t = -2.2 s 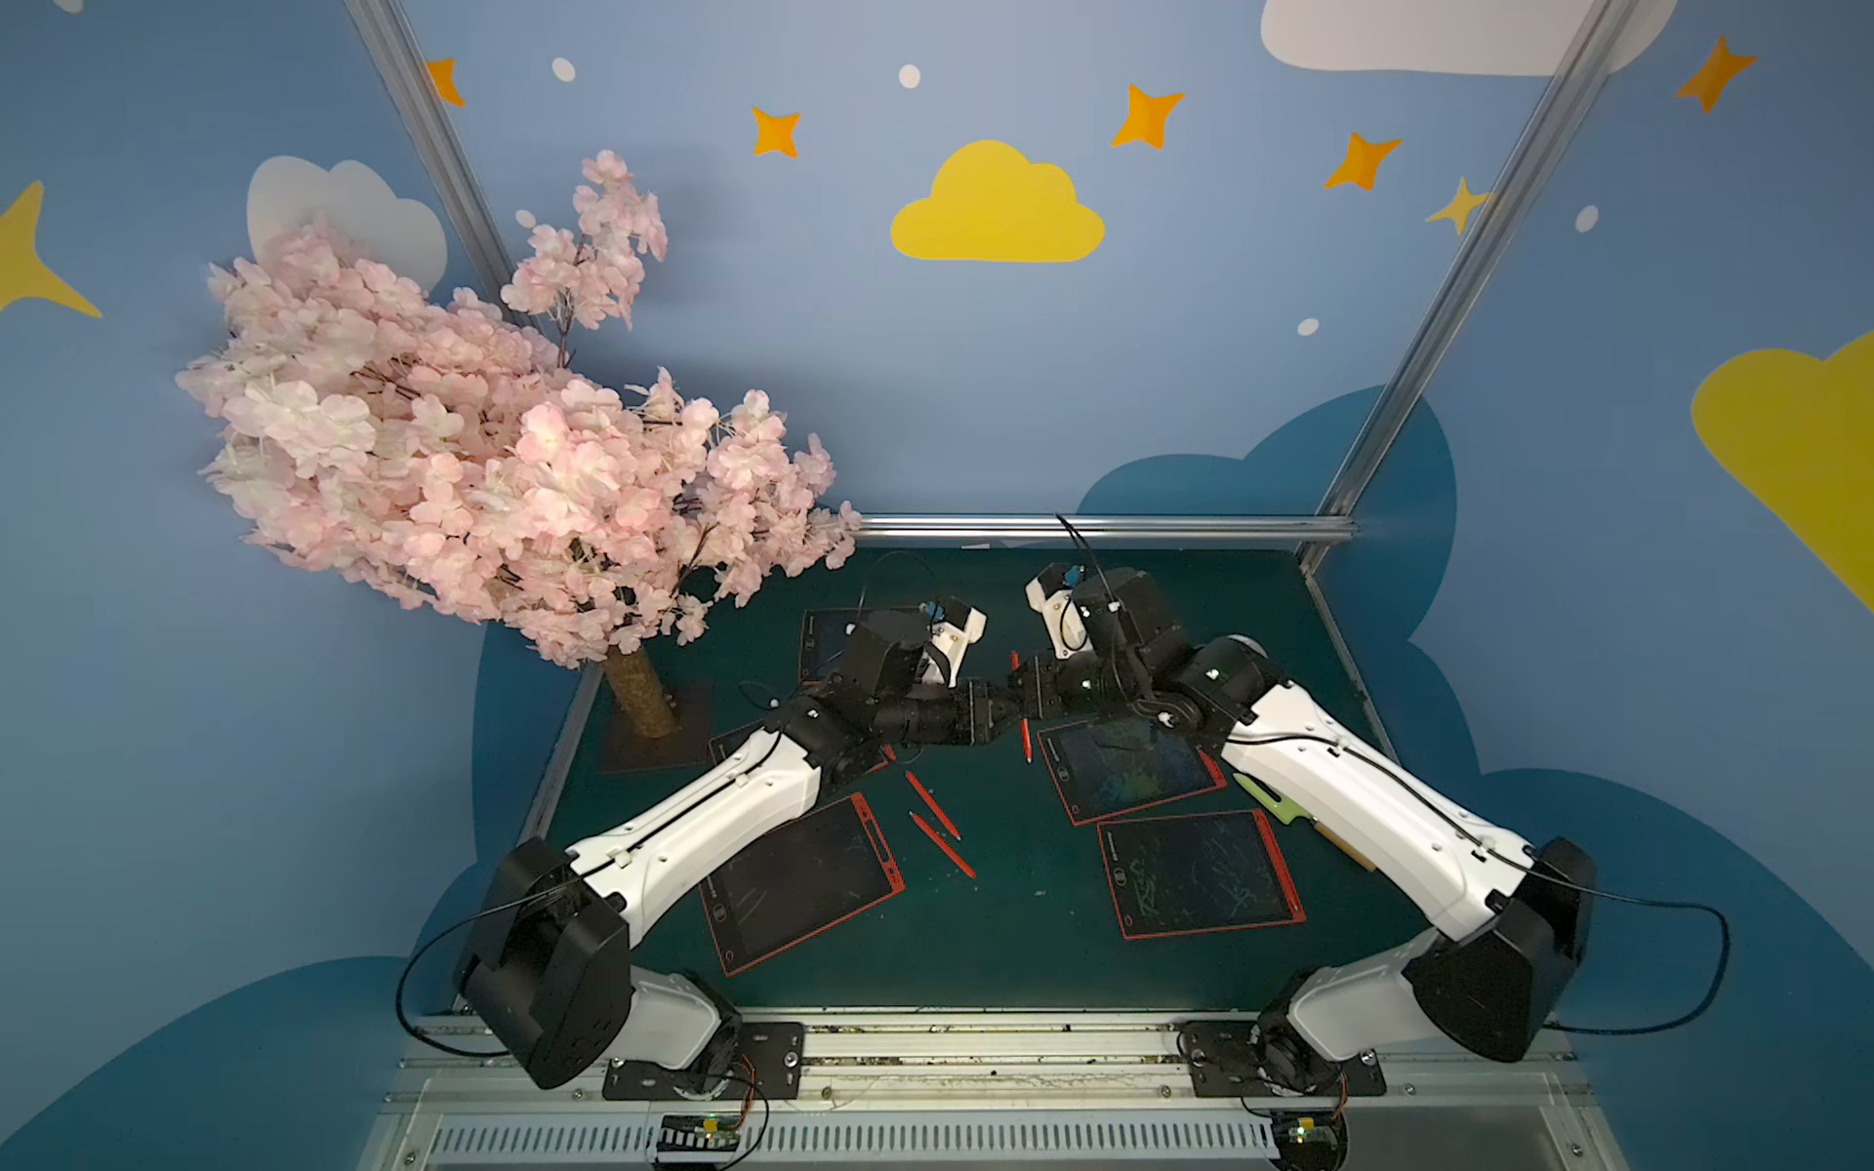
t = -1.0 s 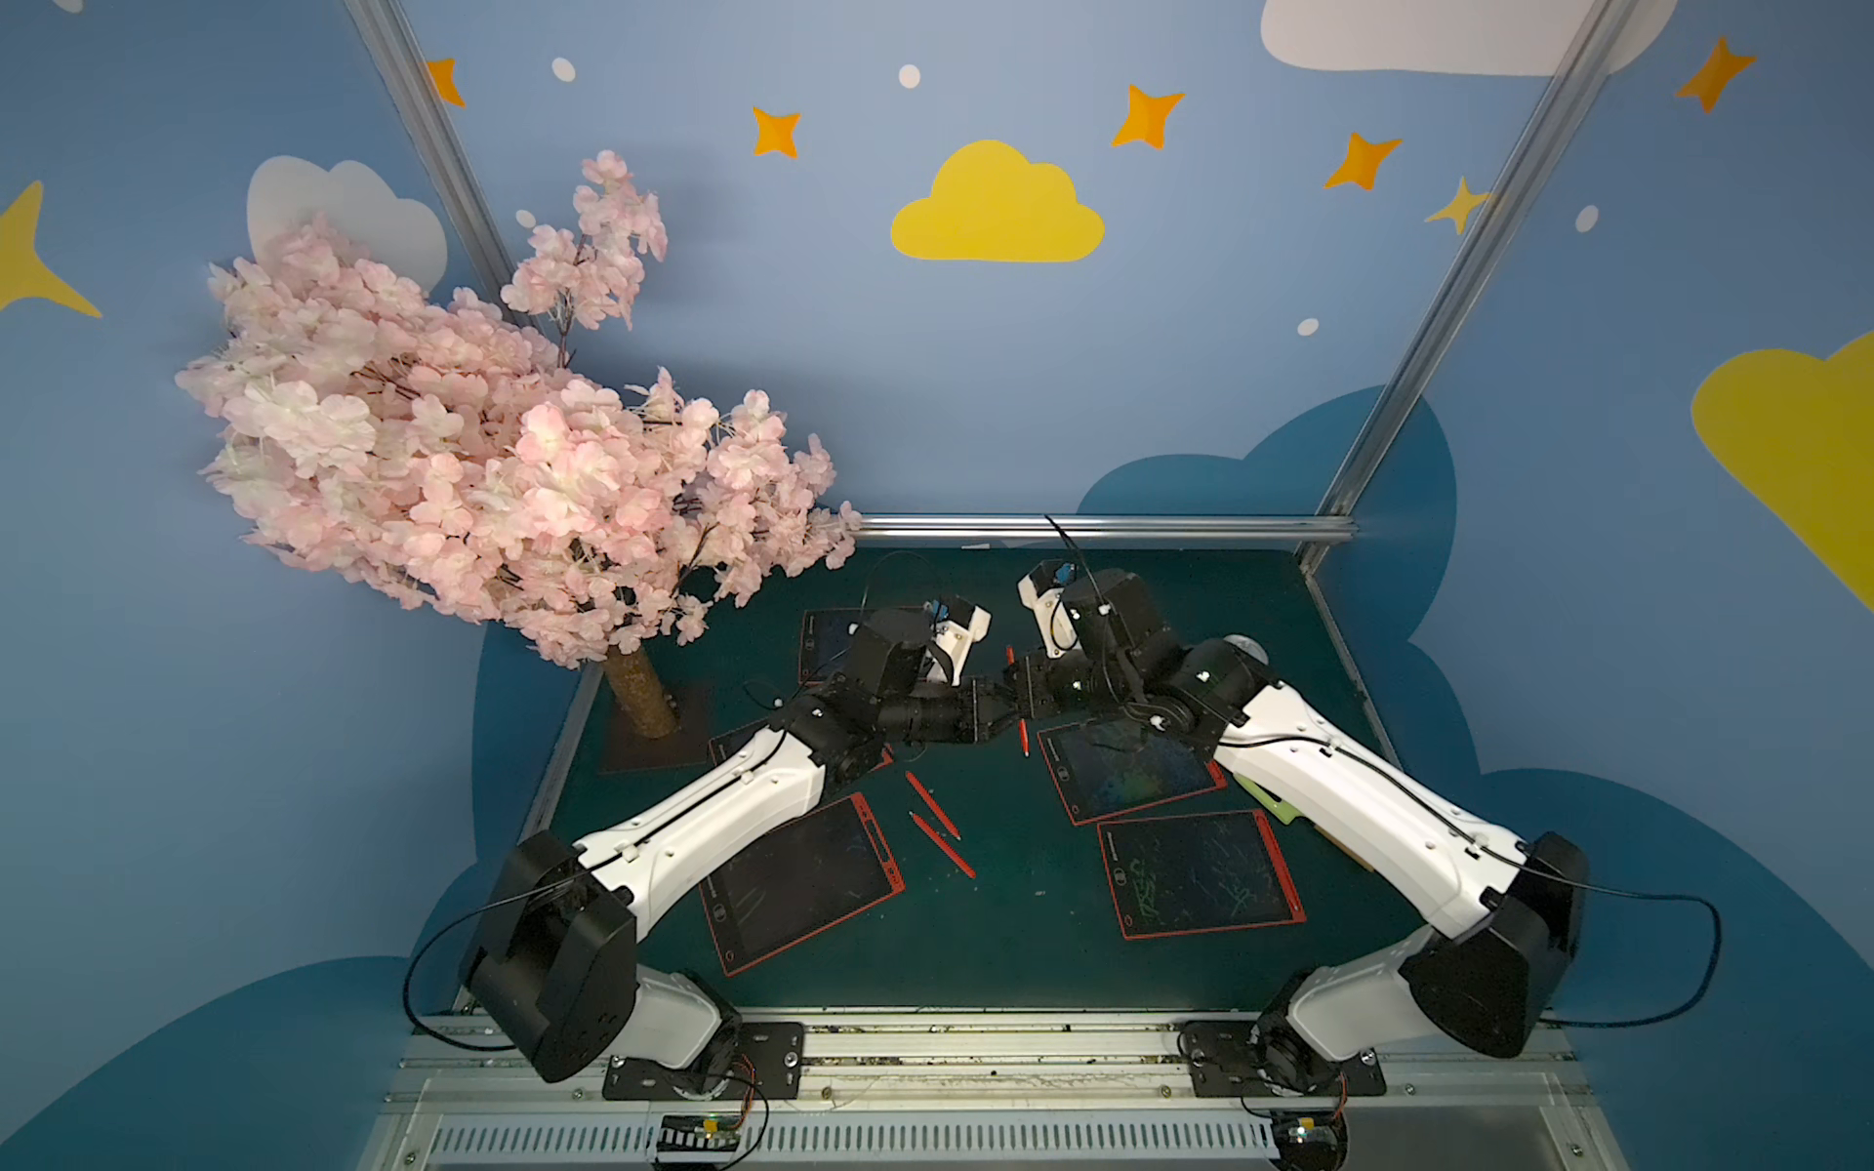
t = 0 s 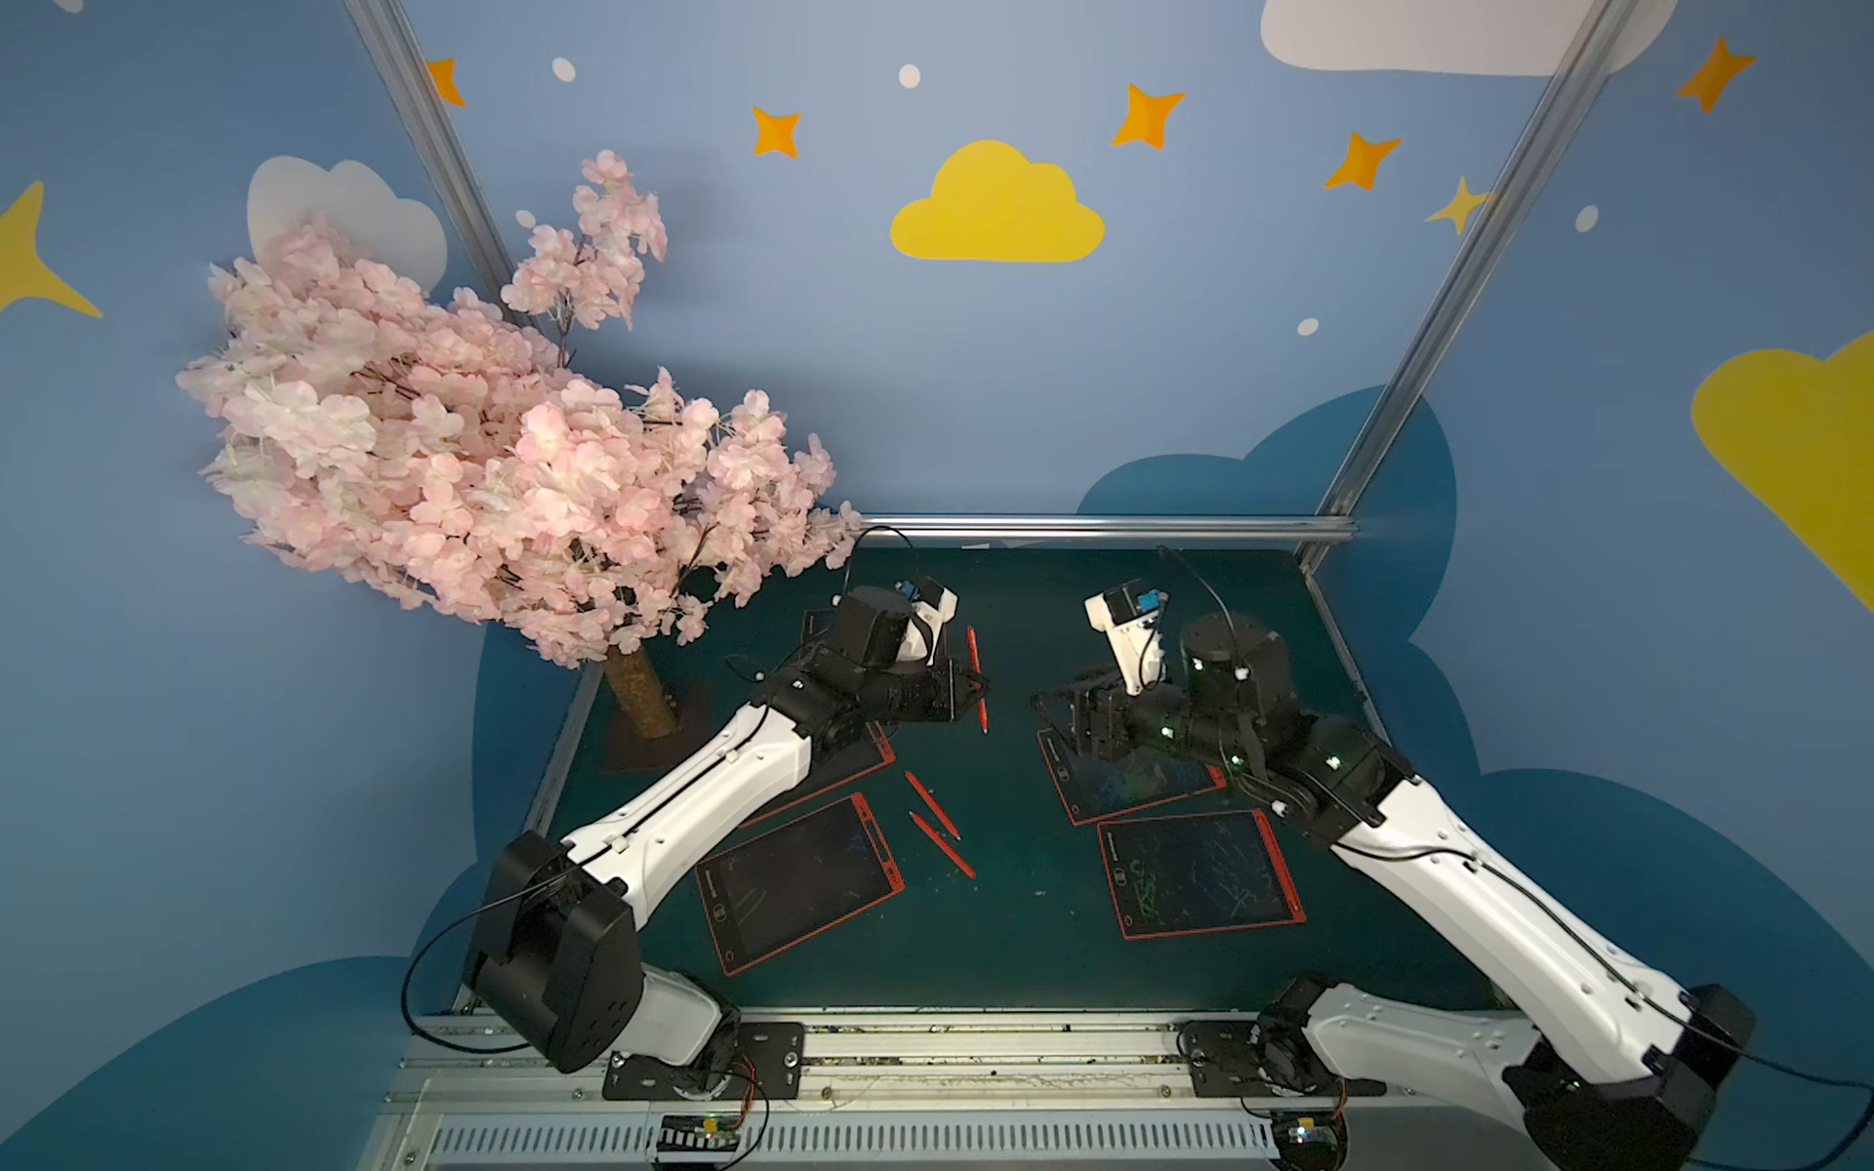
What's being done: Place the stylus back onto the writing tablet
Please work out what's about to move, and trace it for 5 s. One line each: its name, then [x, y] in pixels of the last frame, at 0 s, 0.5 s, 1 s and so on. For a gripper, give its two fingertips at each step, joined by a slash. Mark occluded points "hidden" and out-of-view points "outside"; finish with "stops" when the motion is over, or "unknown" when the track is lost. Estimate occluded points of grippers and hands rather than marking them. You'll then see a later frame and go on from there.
red stylus: [978, 679] [963, 647] [952, 621] [949, 625] [949, 634] stops
left gripper: [984, 679]/[984, 691] [969, 647]/[965, 656] [957, 621]/[949, 626] [955, 625]/[946, 631] stops
right gripper: [1031, 697]/[1034, 732] [1094, 743]/[1101, 784] [1162, 782]/[1174, 831] [1175, 809]/[1189, 856] stops

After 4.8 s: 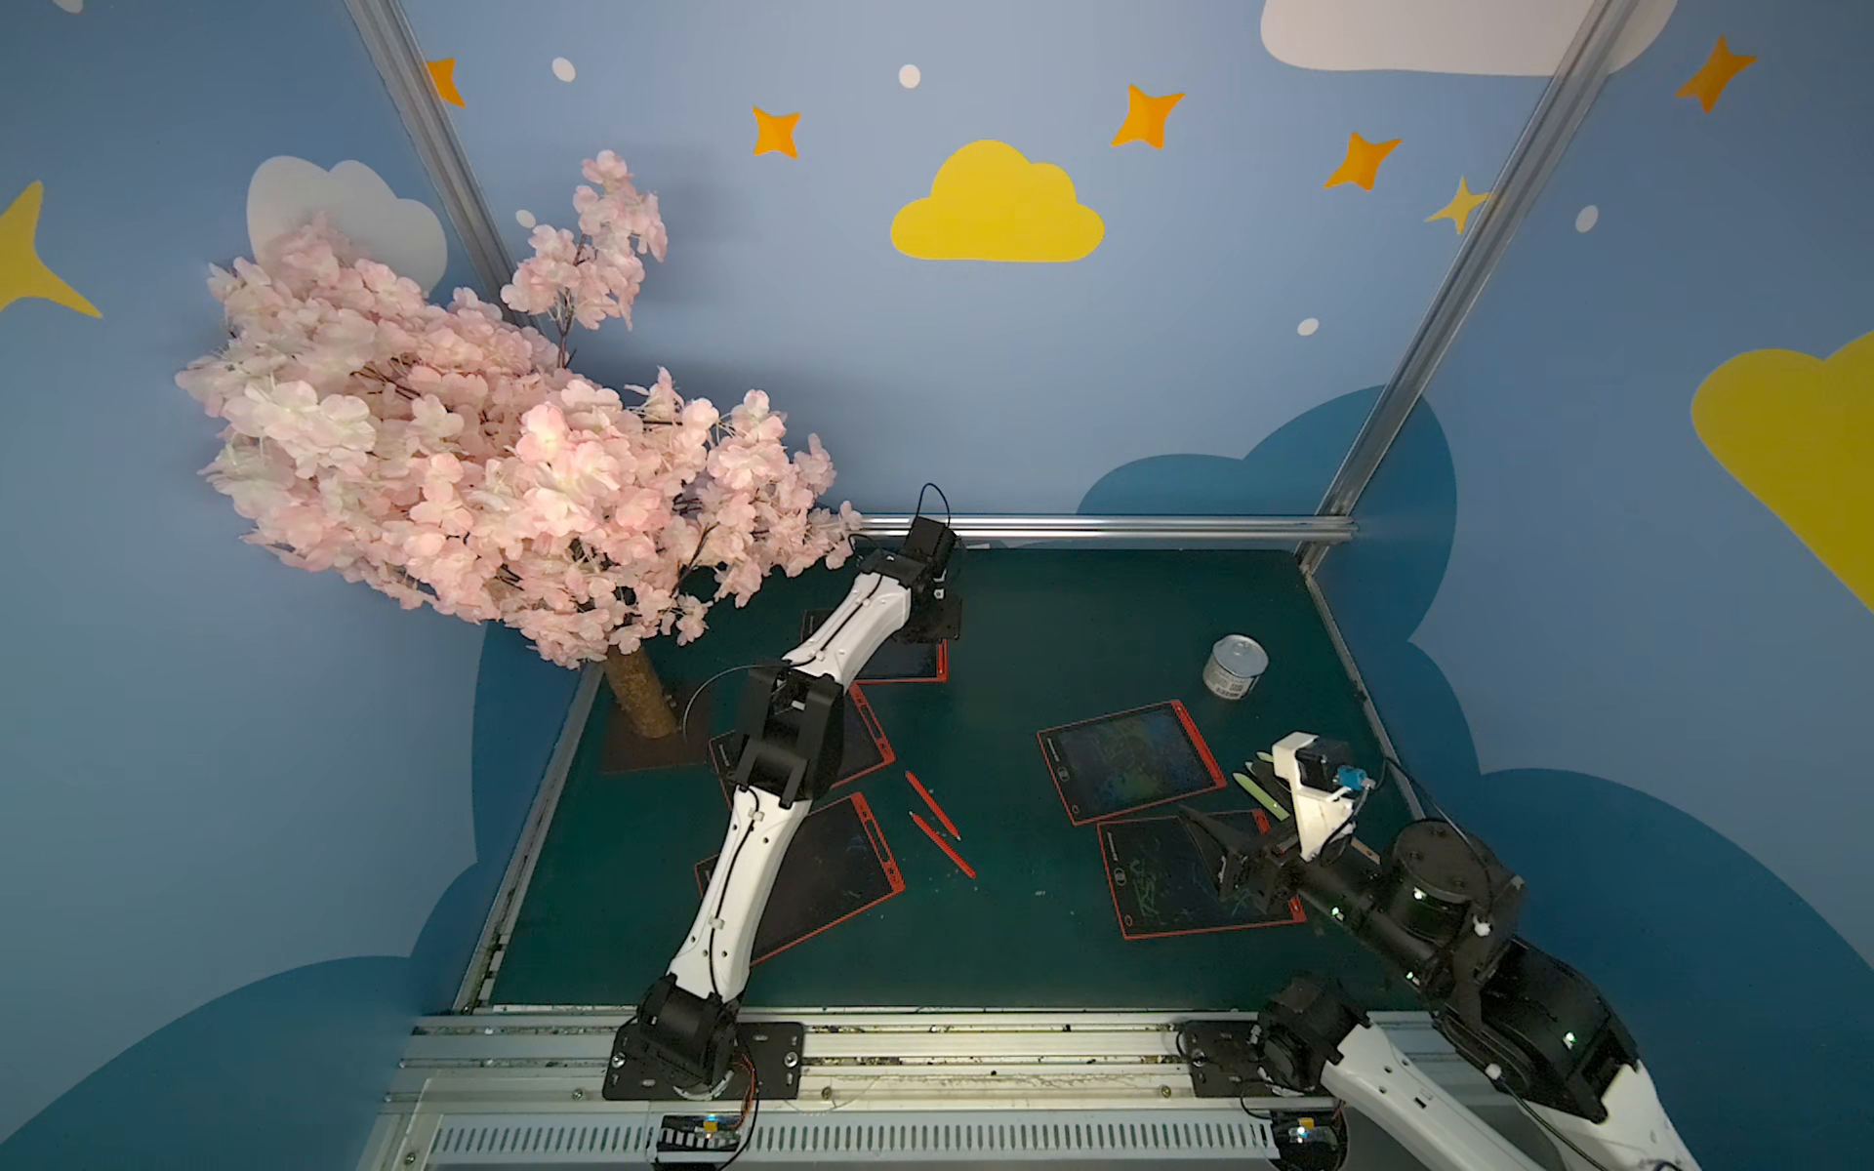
left gripper: [957, 638]/[937, 641] [955, 638]/[940, 641] [952, 641]/[940, 644] [954, 644]/[942, 646] [957, 651]/[945, 654] [957, 653]/[946, 656] [952, 657]/[939, 661] [936, 680]/[921, 689] [921, 745]/[907, 767] [925, 755]/[913, 785] [915, 783]/[899, 816]
right gripper: [1177, 808]/[1192, 855] [1177, 808]/[1192, 855] [1177, 808]/[1192, 855] [1177, 808]/[1192, 855] [1177, 808]/[1192, 855] [1177, 808]/[1192, 855] [1172, 784]/[1181, 831] [1167, 753]/[1170, 801] [1103, 753]/[1109, 793] [1058, 749]/[1065, 786] [1014, 779]/[1030, 807]

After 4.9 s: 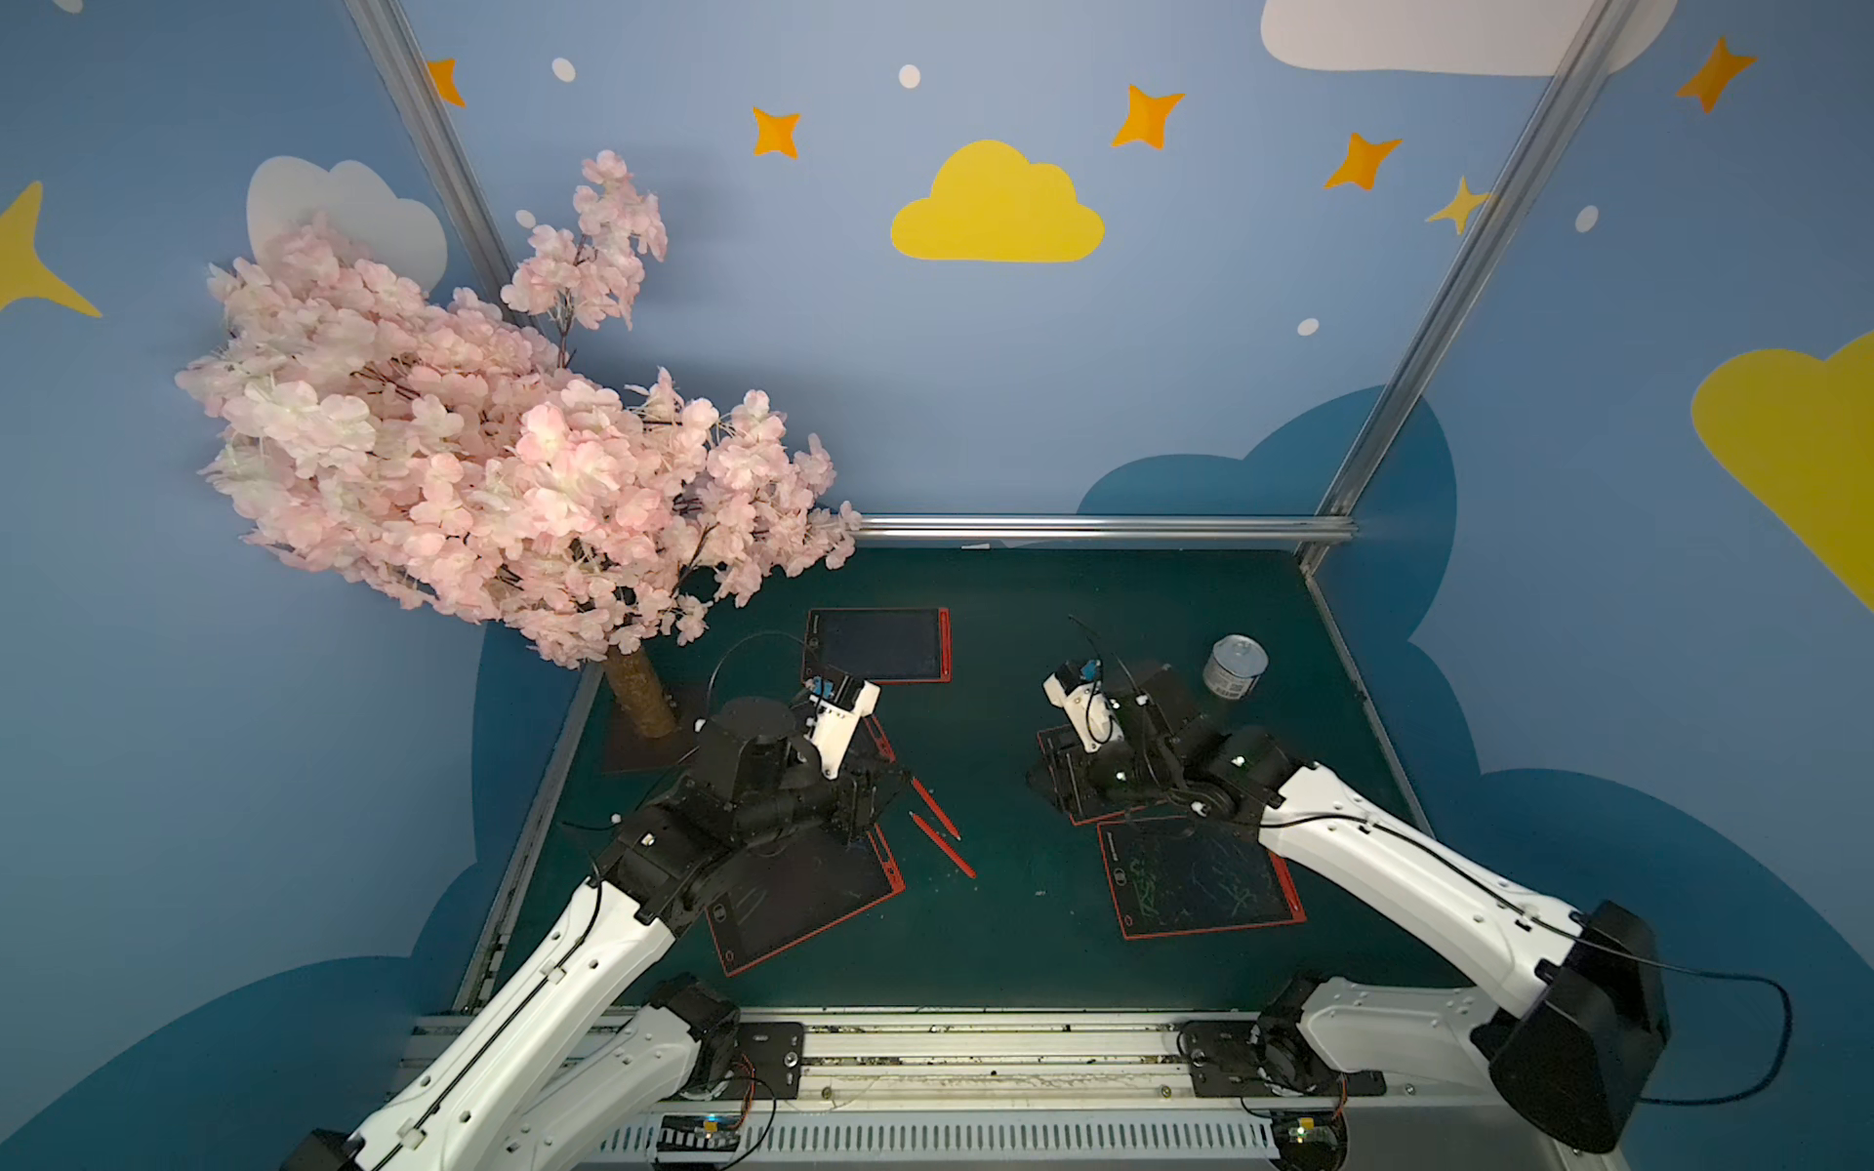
red stylus: [931, 805] [931, 805] [931, 805] [931, 805] [931, 805] [931, 805] [931, 805] [931, 805] [931, 805] [931, 805] [974, 803]
right gripper: [1025, 773]/[1040, 802] [969, 805]/[990, 828] [949, 802]/[969, 823] [941, 802]/[962, 821] [937, 802]/[957, 820] [935, 805]/[956, 819] [928, 814]/[951, 816] [928, 816]/[949, 814] [931, 817]/[946, 811] [934, 817]/[943, 811] [977, 817]/[986, 811]

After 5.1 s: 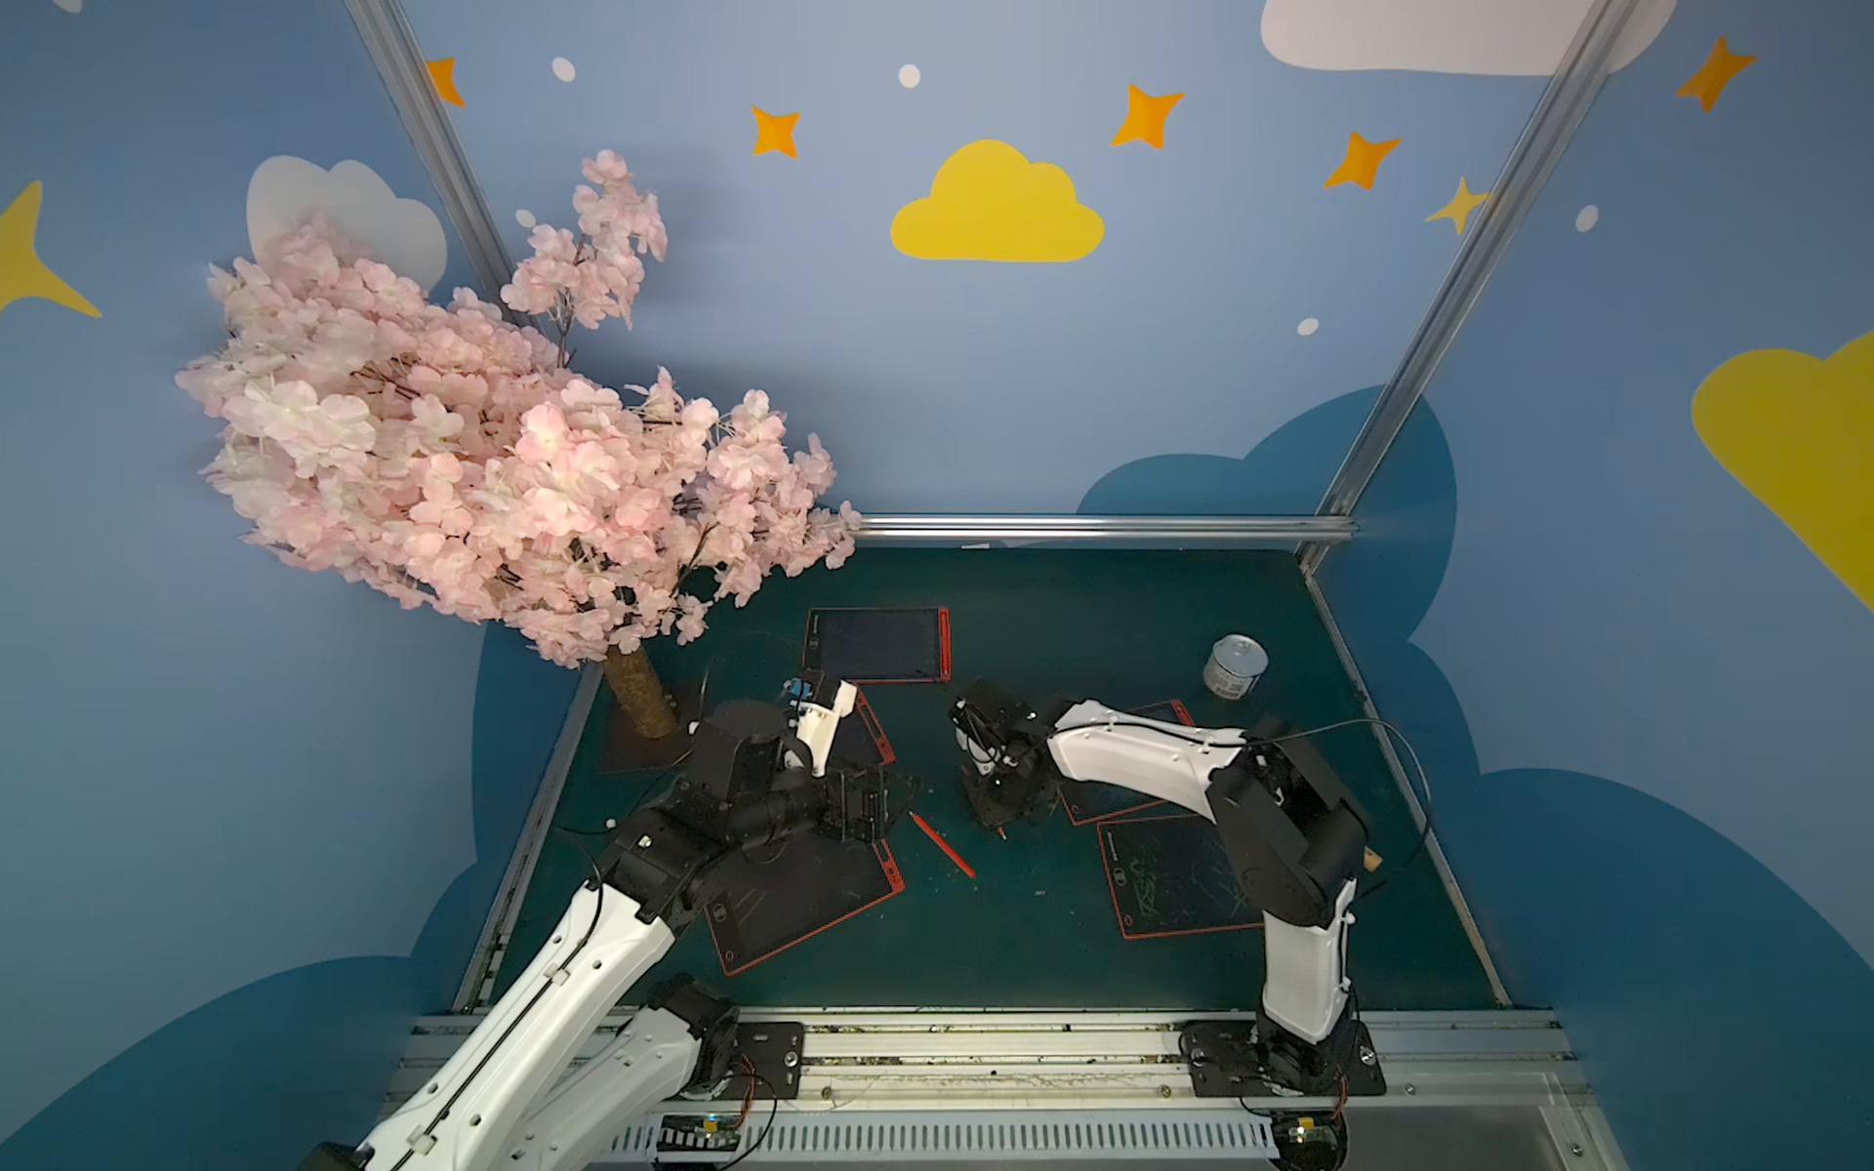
red stylus: [984, 802] [984, 773] [972, 770] stops
left gripper: [919, 782]/[908, 814] [931, 764]/[922, 793] [949, 749]/[946, 779] [959, 744]/[959, 771] stops
right gripper: [987, 817]/[995, 811] [987, 785]/[995, 790] [978, 782]/[984, 790] [970, 776]/[976, 785] stops

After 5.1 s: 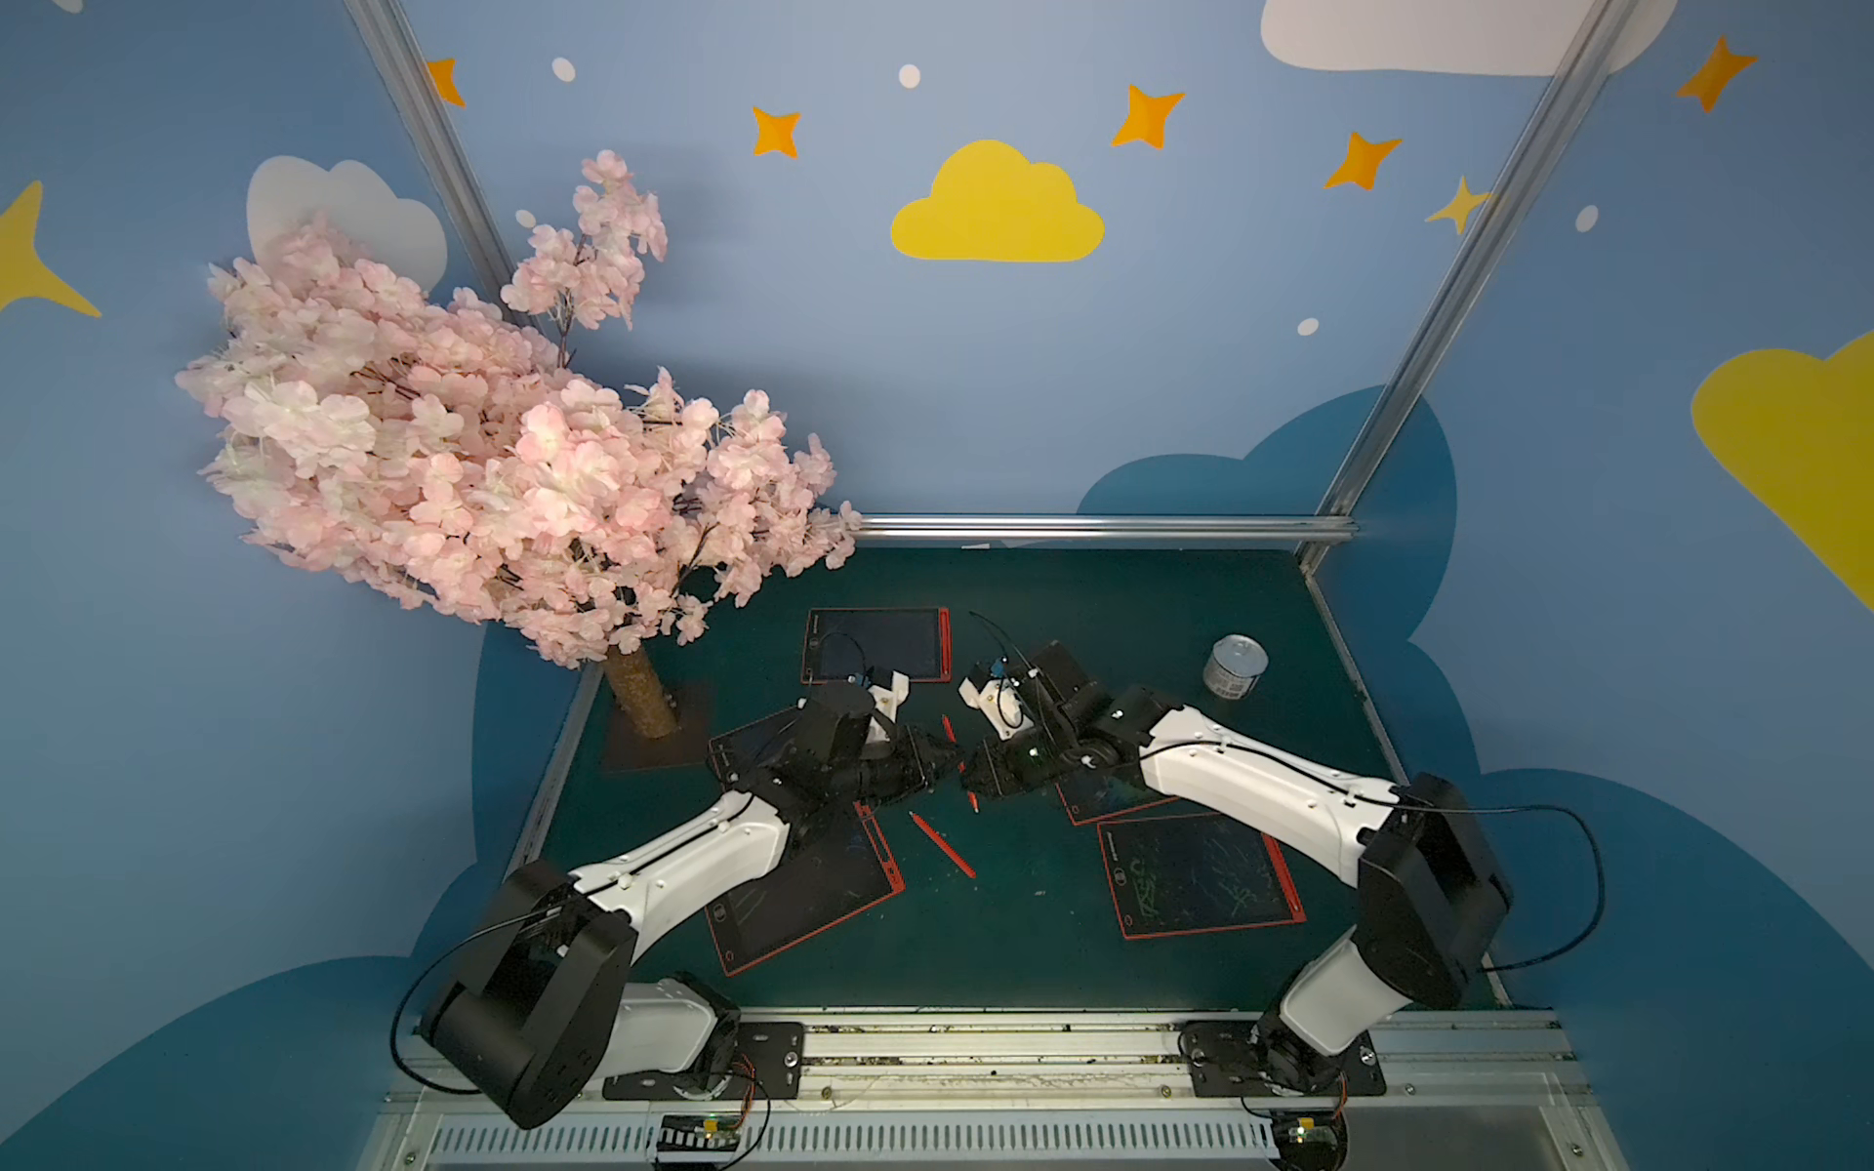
red stylus: [960, 764] [960, 764] [942, 750] [907, 725] [880, 709] [879, 700] [881, 708] [873, 717] stops
left gripper: [960, 752]/[960, 764] [960, 752]/[960, 764] [942, 740]/[942, 751] [907, 716]/[907, 728] [880, 698]/[877, 710] [881, 691]/[873, 700] [884, 699]/[873, 705] [876, 708]/[864, 714] stops
right gripper: [963, 776]/[969, 785] [962, 771]/[969, 791] [966, 773]/[977, 798] [977, 778]/[992, 807] [1066, 781]/[1075, 827] [1102, 798]/[1113, 845] [1109, 807]/[1121, 854] stops

